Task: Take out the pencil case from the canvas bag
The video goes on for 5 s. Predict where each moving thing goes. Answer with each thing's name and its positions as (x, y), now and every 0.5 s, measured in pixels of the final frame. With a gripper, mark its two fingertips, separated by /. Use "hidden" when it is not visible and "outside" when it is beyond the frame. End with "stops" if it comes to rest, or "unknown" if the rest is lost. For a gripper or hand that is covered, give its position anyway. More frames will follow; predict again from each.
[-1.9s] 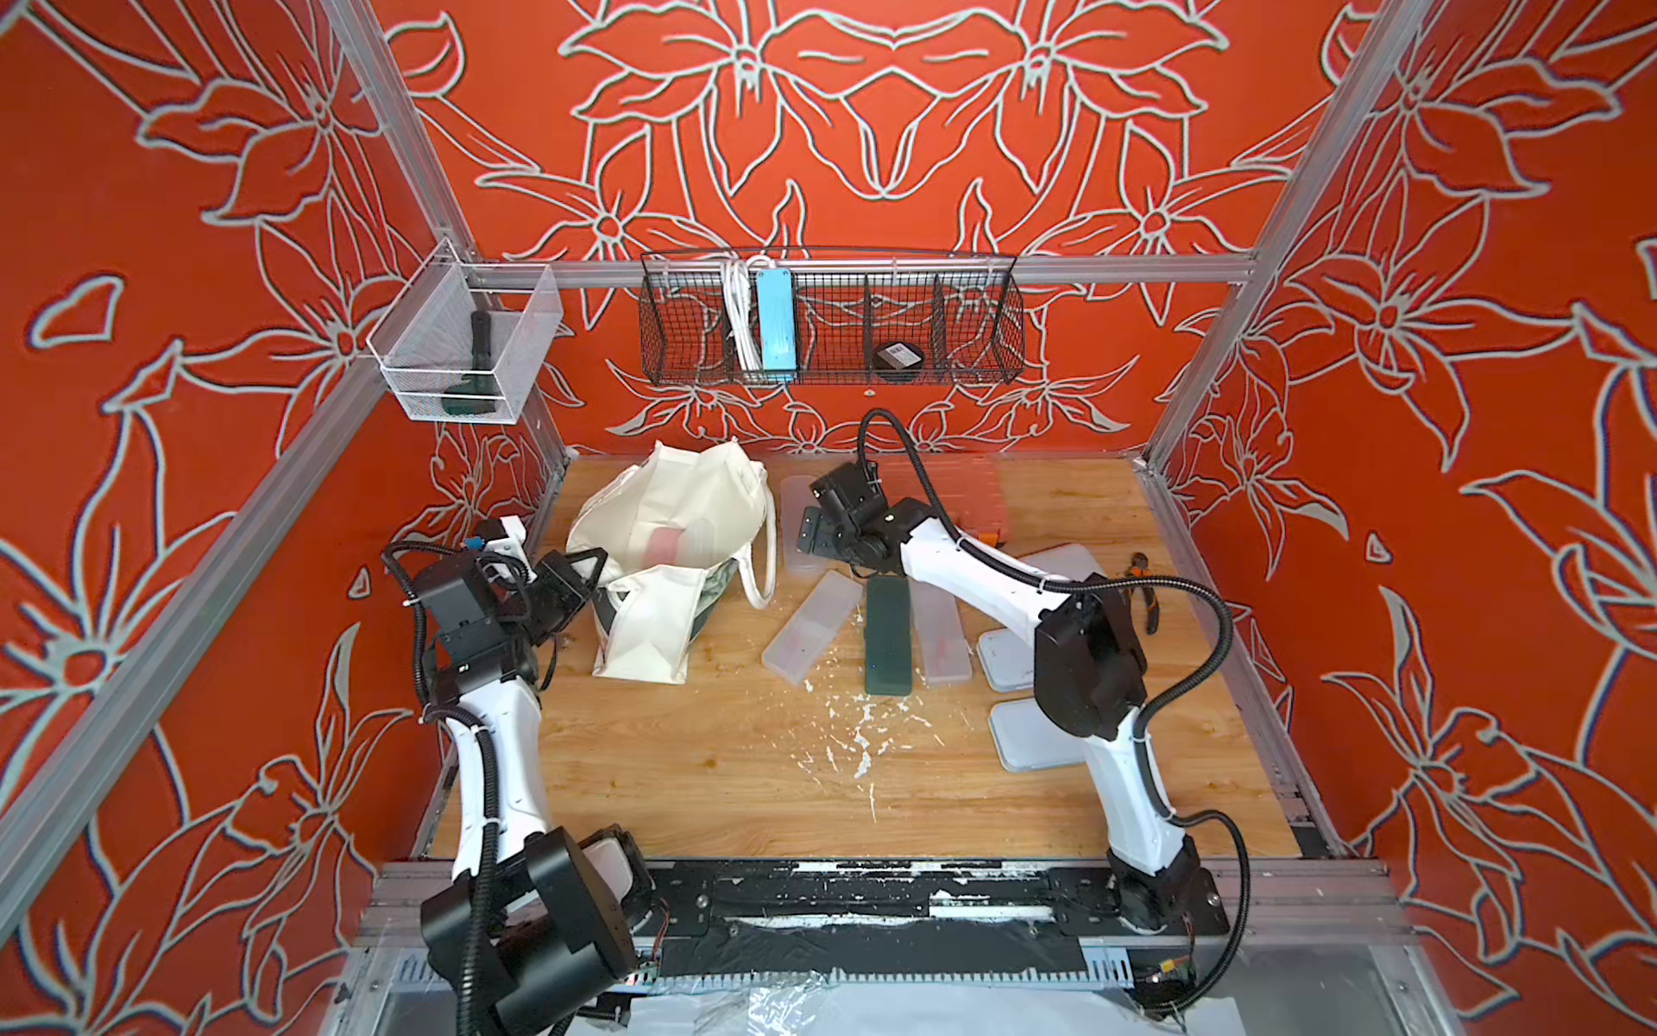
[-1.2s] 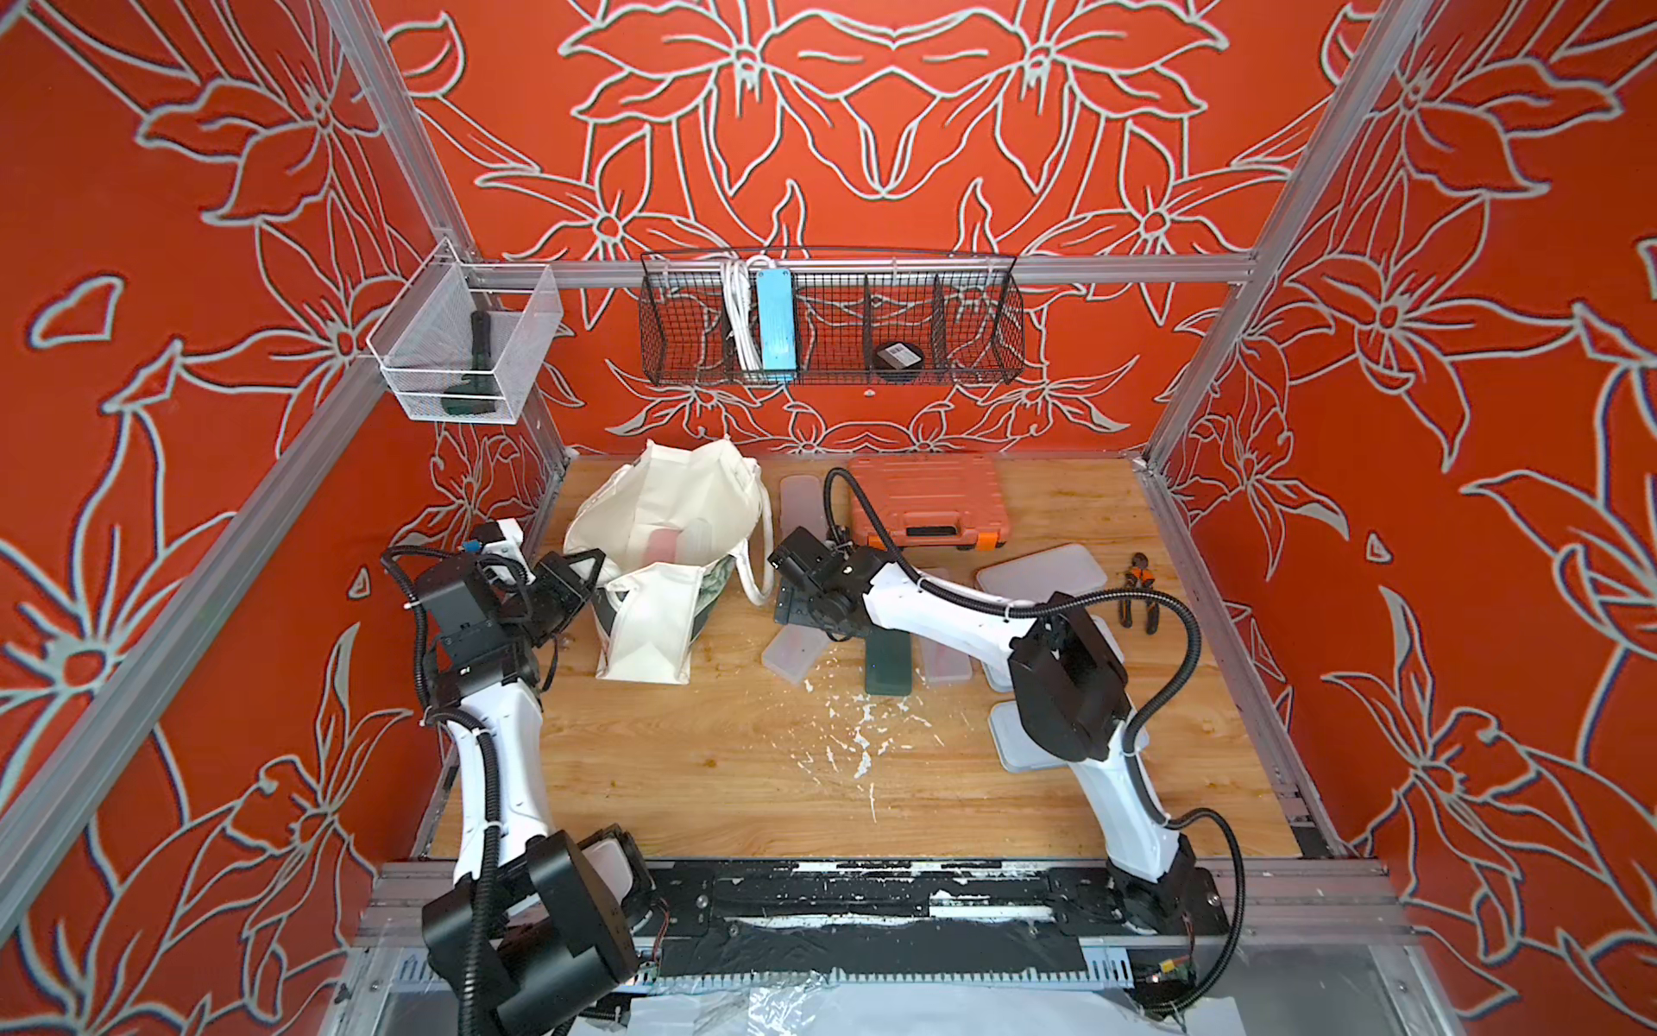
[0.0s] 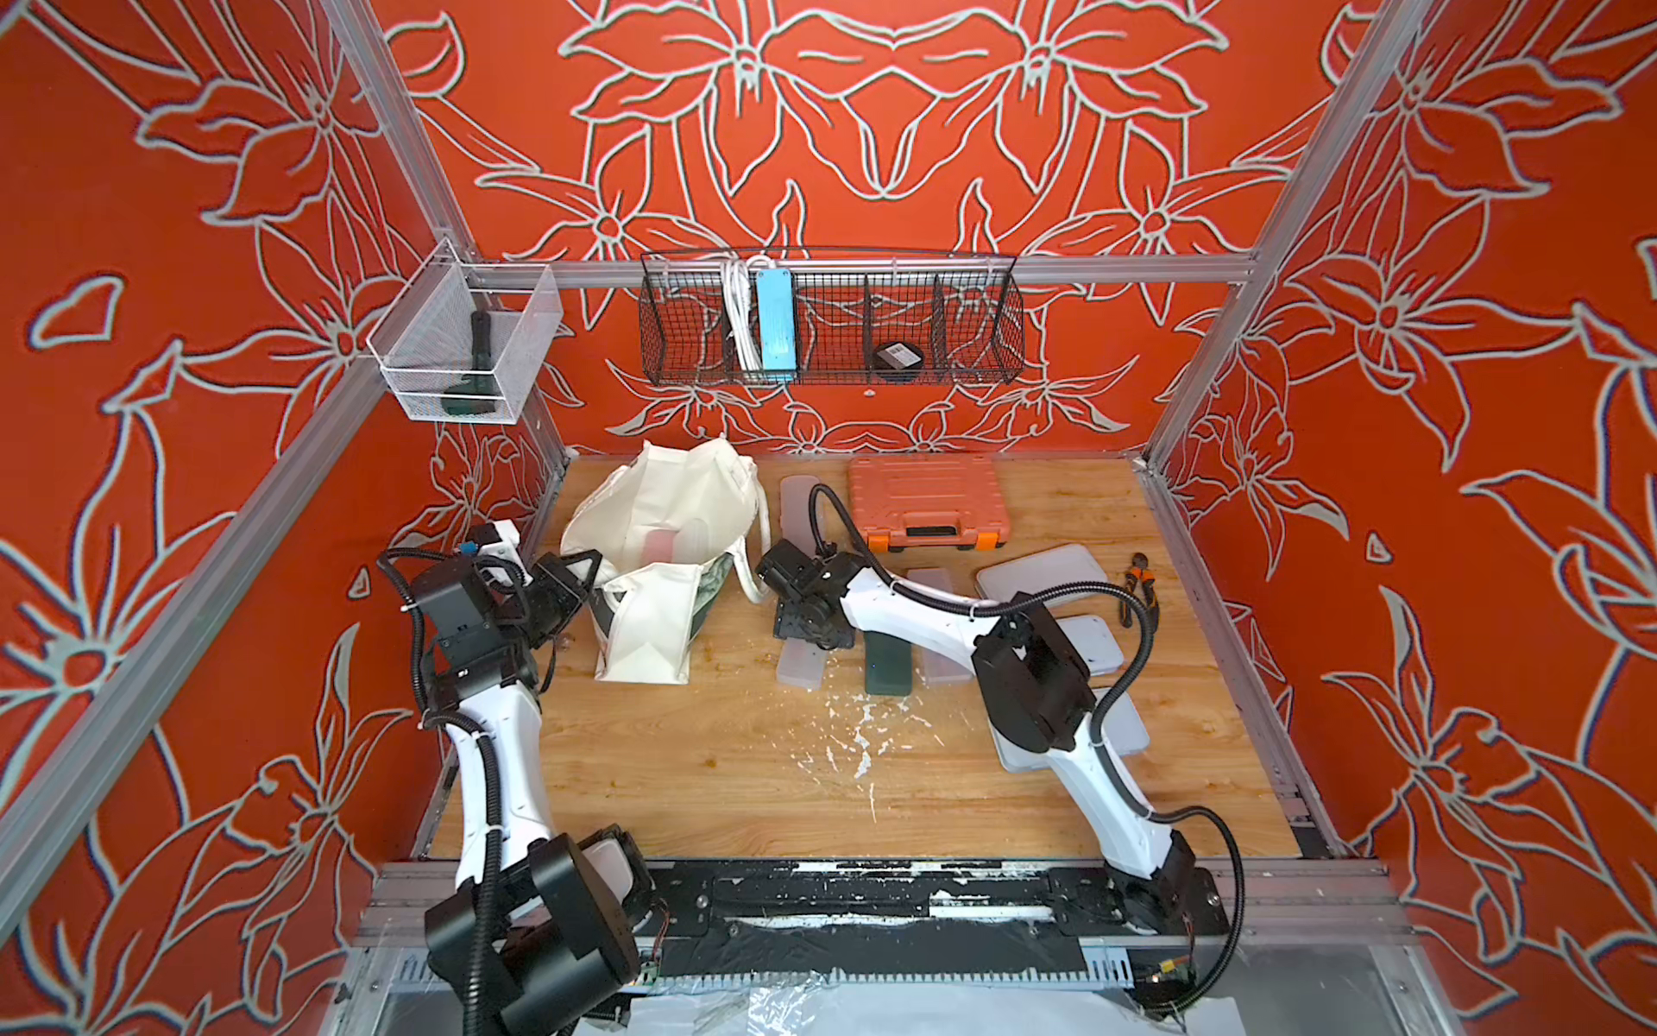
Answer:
cream canvas bag: (665, 552) (663, 552) (666, 554) (670, 565) (681, 579) (701, 603) (733, 638) (748, 654) (757, 662) (762, 670) (764, 681)
small translucent pencil case: (808, 629) (824, 632) (826, 632) (826, 632) (826, 632) (826, 632) hidden hidden (839, 632) stops
pink pencil case: (658, 552) (655, 552) (654, 552) (652, 556) (665, 566) (686, 577) (728, 609) (729, 624) (733, 632) hidden hidden
robot's left gripper: (593, 554)/(594, 552) (592, 554)/(594, 553) (597, 551)/(598, 550) (606, 535)/(608, 534) (617, 541)/(619, 541) (653, 567)/(655, 569) (688, 594)/(690, 596) (696, 615)/(697, 618) (700, 629)/(702, 632) (706, 655)/(707, 658) (718, 684)/(719, 687)
robot's right gripper: (785, 625)/(828, 632) (796, 647)/(851, 641) (800, 627)/(859, 624) (829, 627)/(888, 626) (838, 616)/(893, 617) (817, 619)/(867, 622) (792, 648)/(839, 644) (767, 687)/(813, 677) (743, 721)/(791, 701) (729, 727)/(784, 711) (724, 712)/(779, 723)

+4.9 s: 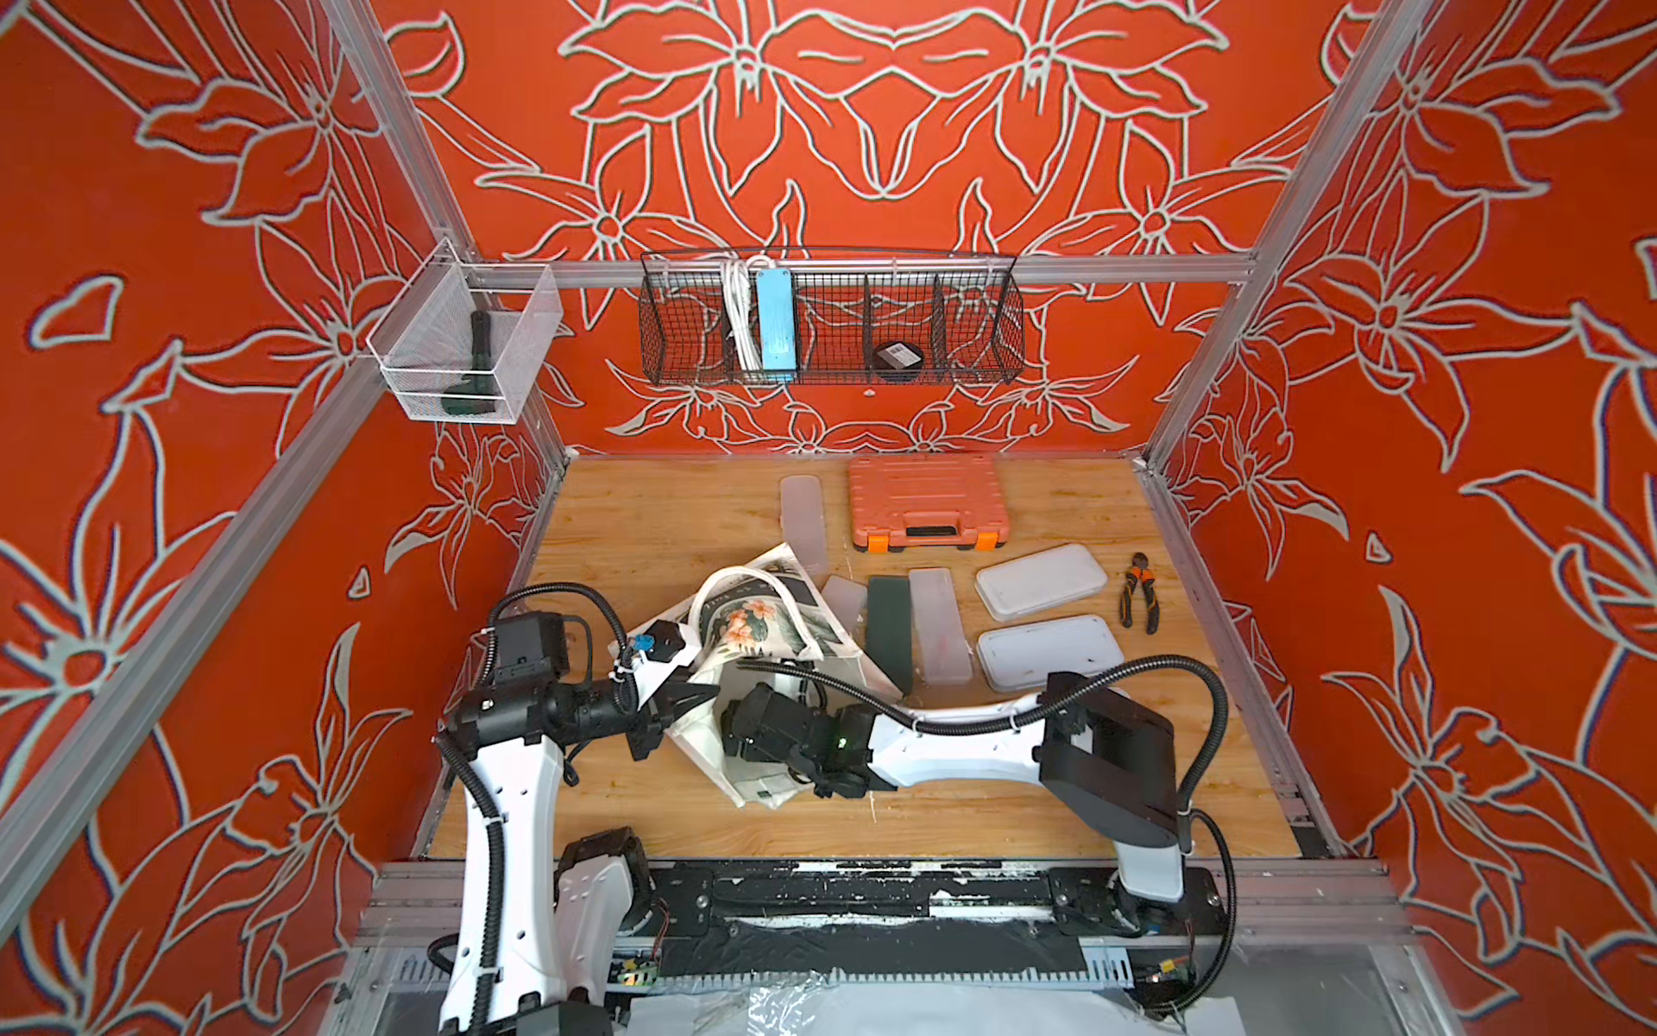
large translucent pencil case: hidden hidden hidden hidden (780, 672) (782, 665) (784, 660) (796, 655) (813, 643) (853, 618) (904, 601)
robot's right gripper: (720, 717)/(776, 723) (728, 679)/(770, 706) (724, 680)/(751, 710) (741, 680)/(751, 690) (754, 677)/(766, 680) (762, 674)/(775, 674) (759, 668)/(771, 665) (773, 669)/(785, 666) (791, 647)/(802, 644) (830, 621)/(840, 620) (882, 600)/(891, 602)

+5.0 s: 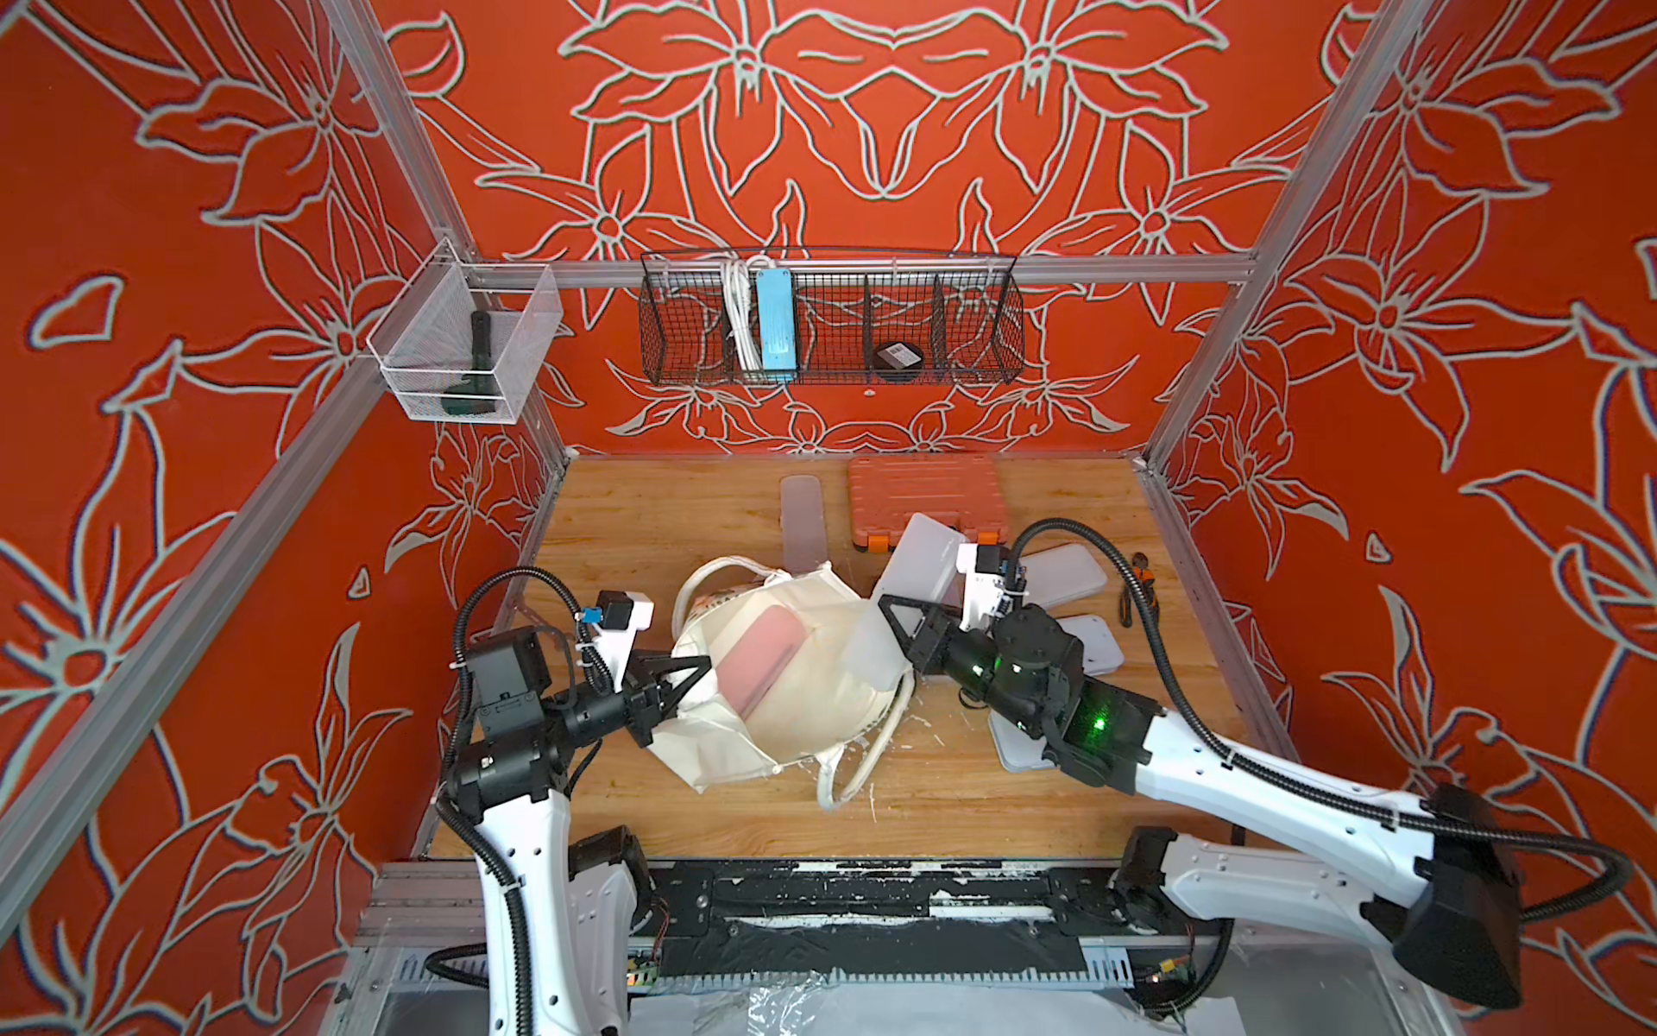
cream canvas bag: (777, 679) (779, 679) (782, 679) (782, 679) (773, 671) (764, 663) (753, 650) stops
large translucent pencil case: (904, 601) (950, 609) (989, 624) (997, 650) (983, 677) (968, 704) (945, 723) (934, 732) (922, 738) (912, 742) (906, 746)
pink pencil case: (759, 658) (759, 658) (759, 655) (756, 655) (748, 650) (741, 645) stops
robot's left gripper: (706, 659)/(708, 661) (707, 659)/(708, 661) (707, 660)/(709, 662) (707, 660)/(709, 662) (706, 658)/(708, 659) (697, 639)/(699, 641) stops
robot's right gripper: (882, 600)/(891, 602) (931, 604)/(940, 608) (968, 618)/(976, 624) (978, 644)/(986, 651) (975, 668)/(983, 677) (954, 691)/(962, 701) (927, 716)/(935, 726) (914, 725)/(921, 736) (905, 731)/(912, 744) (893, 734)/(901, 752) (890, 728)/(911, 770)

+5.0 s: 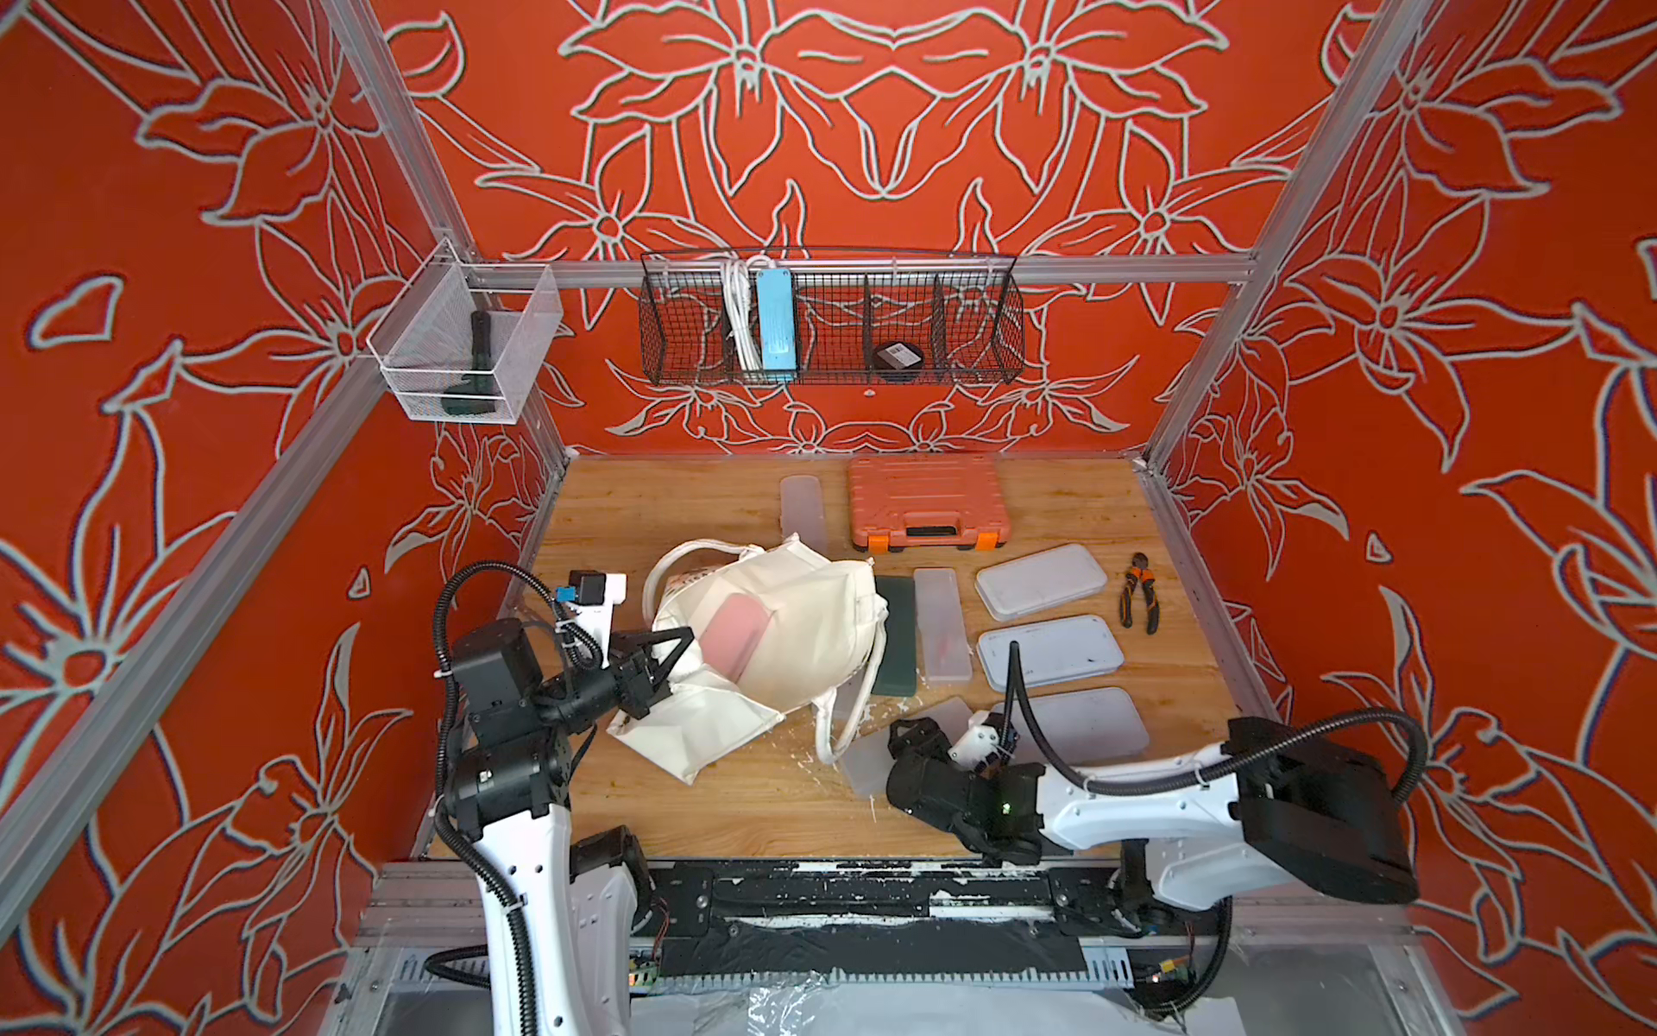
cream canvas bag: (753, 650) (753, 650) (753, 650) (755, 656) (764, 665) (764, 676) (764, 681) (764, 686) (766, 695) (768, 701) (771, 709)
pink pencil case: (733, 635) (733, 635) (733, 635) (727, 635) (740, 639) (759, 650) (759, 653) (756, 671) hidden hidden hidden
robot's left gripper: (688, 632)/(691, 633) (688, 632)/(689, 633) (686, 632)/(688, 633) (692, 638)/(694, 640) (700, 645)/(701, 647) (715, 649)/(716, 651) (720, 647)/(722, 649) (726, 652)/(728, 655) (730, 684)/(731, 686) (729, 705)/(729, 708) (730, 717)/(730, 720)
robot's right gripper: (890, 729)/(910, 769) (896, 715)/(927, 770) (911, 683)/(952, 729) (900, 651)/(954, 670) (830, 664)/(887, 646) (779, 685)/(834, 651) (761, 712)/(805, 676) (758, 747)/(793, 713) (749, 749)/(797, 729) (733, 707)/(775, 728) (702, 680)/(732, 719)

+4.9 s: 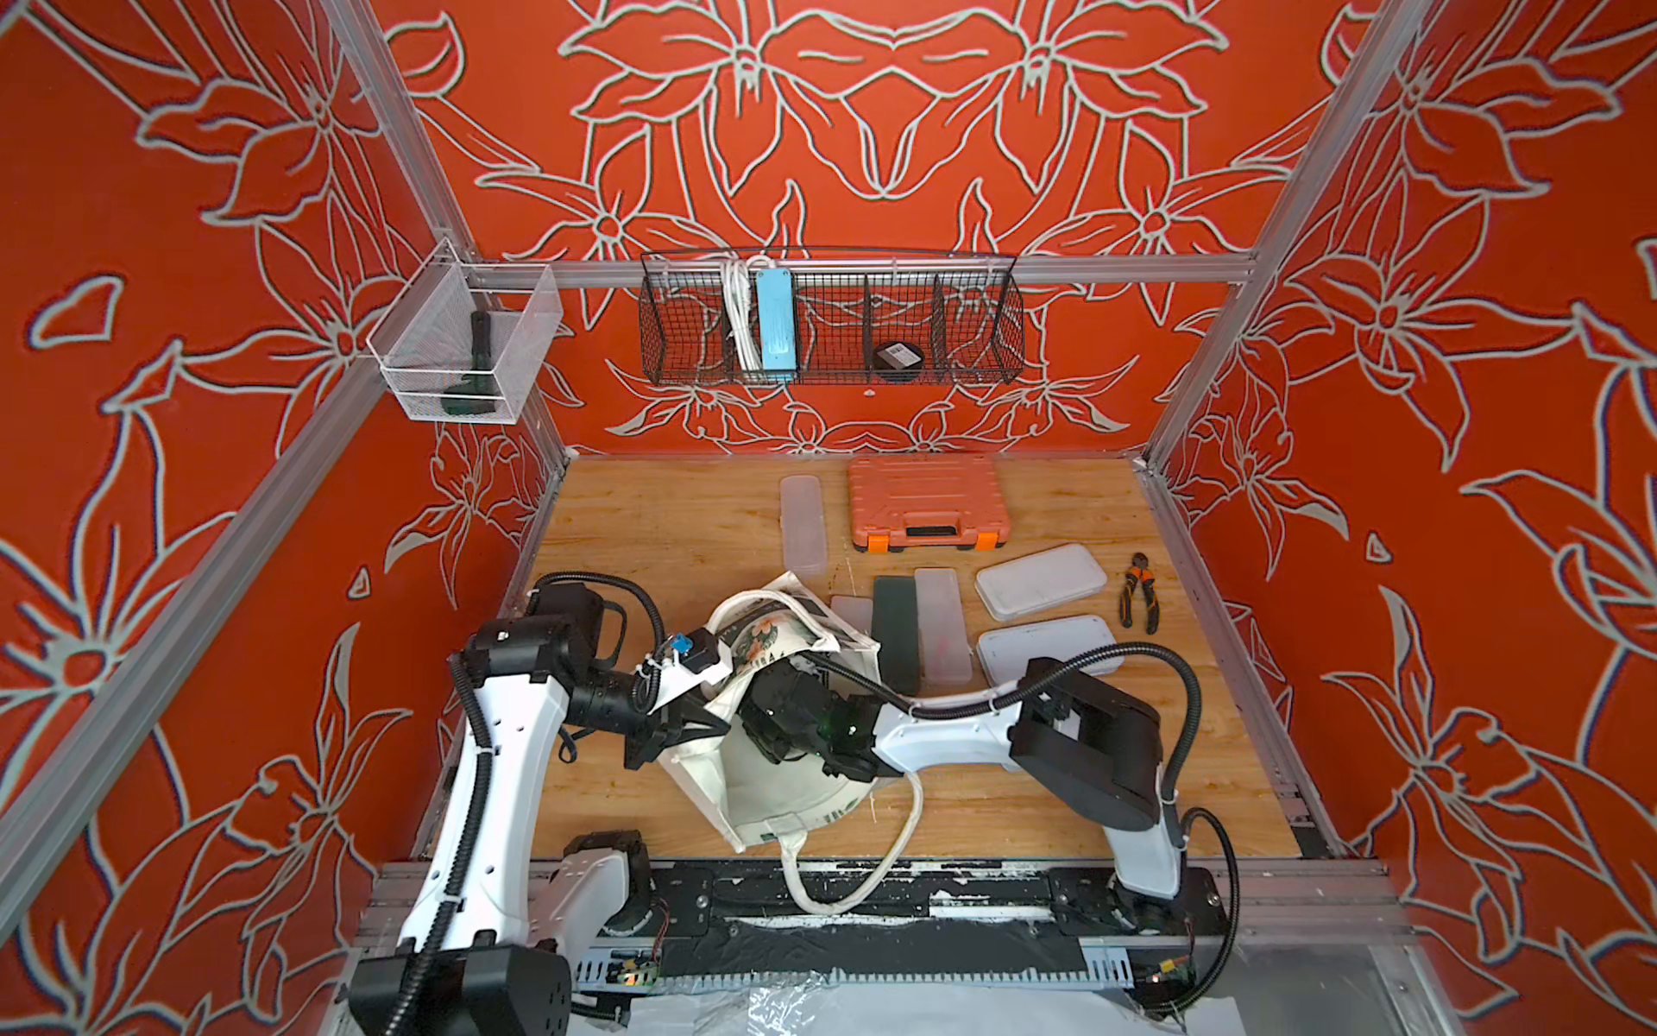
cream canvas bag: (771, 710) (771, 708) (771, 699) (763, 684) (761, 666) (769, 647) (769, 635) (756, 627) (733, 637) (725, 623) (725, 598)
pink pencil case: hidden hidden hidden hidden (766, 650) (774, 635) (800, 622) (805, 617) (814, 611) (860, 558) (924, 513)
robot's left gripper: (730, 717)/(730, 720) (727, 701)/(727, 705) (724, 705)/(724, 709) (729, 722)/(730, 725) (725, 695)/(726, 698) (724, 678)/(725, 681) (719, 660)/(720, 662) (713, 636)/(715, 638) (706, 624)/(708, 626) (693, 610)/(695, 611) (678, 584)/(681, 584)
robot's right gripper: (707, 682)/(738, 720) (689, 658)/(711, 703) (696, 653)/(716, 688) (707, 656)/(741, 669) (715, 663)/(751, 664) (735, 661)/(771, 654) (761, 662)/(798, 651) (759, 663)/(794, 652) (771, 654)/(807, 643) (816, 598)/(854, 589) (878, 551)/(921, 548)

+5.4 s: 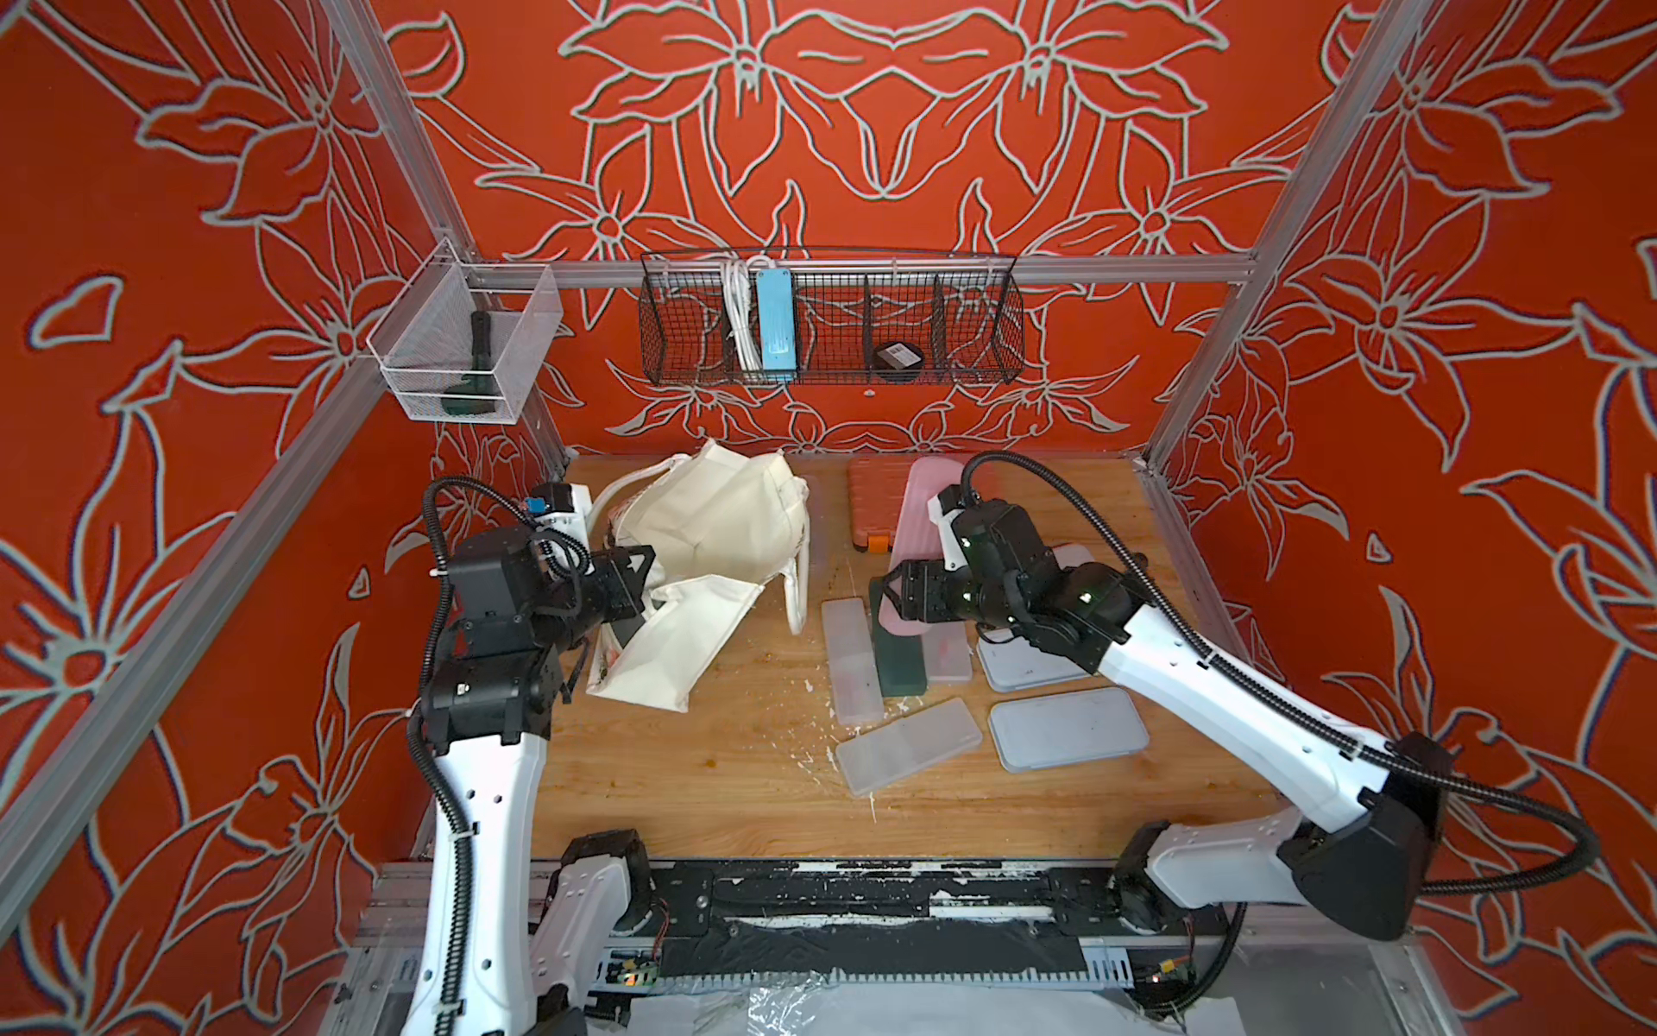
cream canvas bag: (699, 559) (694, 537) (678, 525) (665, 521) (660, 521) (660, 525) (657, 526) (655, 526) (658, 532) (659, 522) (658, 510)
pink pencil case: (916, 546) (896, 575) (857, 608) (818, 633) (807, 645) (800, 653) stops
robot's left gripper: (649, 547)/(652, 547) (630, 519)/(631, 518) (619, 515)/(620, 514) (605, 512)/(606, 511) (602, 512)/(604, 512) (602, 516)/(604, 515) (600, 517)/(601, 517) (598, 517)/(599, 517) (602, 528)/(603, 527) (601, 528)/(602, 527) (617, 514)/(618, 513)
robot's right gripper: (882, 583)/(926, 581) (867, 613)/(910, 614) (826, 644)/(870, 644) (789, 667)/(833, 667) (776, 673)/(820, 675) (768, 680)/(812, 682) (766, 683)/(813, 685) (760, 678)/(813, 680) (767, 634)/(825, 637) (810, 636)/(868, 634) (829, 642)/(885, 640)

